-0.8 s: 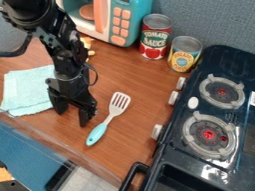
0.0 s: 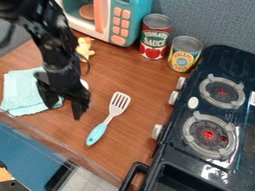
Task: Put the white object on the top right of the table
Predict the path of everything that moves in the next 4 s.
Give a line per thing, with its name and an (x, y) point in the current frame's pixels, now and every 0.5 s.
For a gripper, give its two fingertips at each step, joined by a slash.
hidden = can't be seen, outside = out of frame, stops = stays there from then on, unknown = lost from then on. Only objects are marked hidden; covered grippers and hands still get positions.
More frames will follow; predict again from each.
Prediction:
white sushi toy with black band: (73, 88) (73, 88) (77, 85) (87, 77) (98, 69) (124, 62) (147, 62) (148, 72) (148, 72)
black robot gripper: (50, 108)/(76, 119) (51, 88)/(75, 102) (58, 75)/(77, 89) (72, 70)/(88, 83) (87, 65)/(98, 77) (117, 59)/(125, 69) (142, 59)/(152, 69) (143, 62)/(159, 75) (140, 53)/(158, 67)

